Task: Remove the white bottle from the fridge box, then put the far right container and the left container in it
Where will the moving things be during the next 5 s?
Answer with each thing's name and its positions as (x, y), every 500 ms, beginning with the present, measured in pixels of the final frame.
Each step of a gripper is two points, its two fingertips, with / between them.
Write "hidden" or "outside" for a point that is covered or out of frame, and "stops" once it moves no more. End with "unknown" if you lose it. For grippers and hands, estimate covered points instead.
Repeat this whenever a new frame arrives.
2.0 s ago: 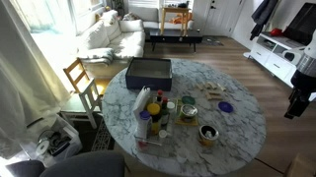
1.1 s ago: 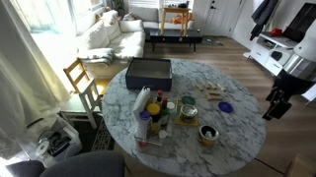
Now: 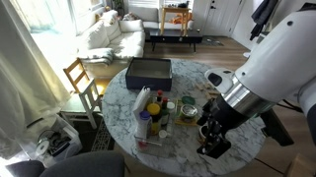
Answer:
small white bottle: (162, 137) (162, 137) (162, 137) (162, 137) (162, 137) (162, 137) (162, 138) (158, 132) (180, 121) (203, 109) (214, 103)
gripper: (199, 125)/(200, 151) (187, 122)/(185, 145) (172, 120)/(168, 141) (167, 120)/(163, 138) (165, 123)/(161, 138) (165, 125)/(161, 139) (163, 131)/(161, 138) (159, 124)/(157, 131) (167, 102)/(165, 109) (212, 89)/(210, 96) (217, 90)/(215, 97)

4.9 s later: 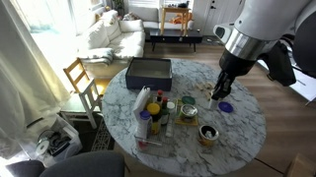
small white bottle: (213, 103) (217, 104) (211, 109) (212, 113) stops
open green can: (188, 113) (188, 113) (188, 113) (188, 113) (188, 113) (188, 113) (188, 113) (188, 113) (188, 113) (185, 110) (188, 104)
gripper: (216, 90)/(215, 98) (223, 92)/(220, 97) (215, 101)/(211, 104) (214, 104)/(207, 109) (212, 96)/(201, 102) (211, 98)/(197, 102) (208, 100)/(193, 103) (200, 107)/(191, 109) (198, 110)/(189, 111) (192, 109)/(191, 109) (193, 101)/(191, 101)

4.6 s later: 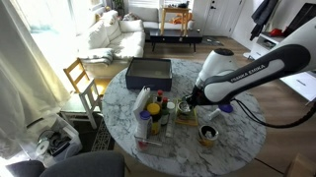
open green can: (185, 110) (188, 102) (192, 94) (175, 109) (172, 114) (167, 120) (163, 126) (161, 130) (161, 133) (161, 136) (160, 139)
gripper: (192, 108)/(190, 108) (194, 100)/(193, 100) (199, 89)/(198, 90) (178, 101)/(177, 103) (176, 104)/(176, 105) (170, 117)/(170, 119) (165, 116)/(164, 117) (165, 120)/(165, 121) (164, 123)/(164, 125) (164, 125)/(163, 127) (164, 127)/(162, 132)

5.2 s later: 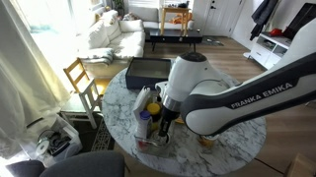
open orange can: (208, 135) (208, 135) (208, 135) (208, 135) (208, 135) (208, 135) (208, 135) (205, 132) (201, 120) (188, 118) (172, 123)
gripper: (163, 126)/(161, 135) (166, 111)/(161, 127) (196, 105)/(192, 118) (204, 107)/(201, 119) (210, 111)/(210, 124) (208, 117)/(209, 129) (207, 124)/(208, 130) (204, 123)/(205, 125) (201, 110)/(202, 111) (183, 103)/(184, 105) (170, 112)/(171, 113)

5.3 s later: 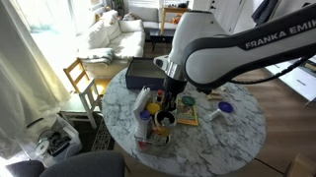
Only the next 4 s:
open orange can: (164, 123) (163, 126) (162, 130) (162, 133) stops
gripper: (165, 111)/(165, 113) (164, 114)/(164, 116) (164, 117)/(163, 119) (164, 121)/(164, 123) (164, 123)/(163, 124) (164, 122)/(164, 124) (164, 114)/(163, 123) (174, 92)/(171, 106) (190, 75)/(184, 81)

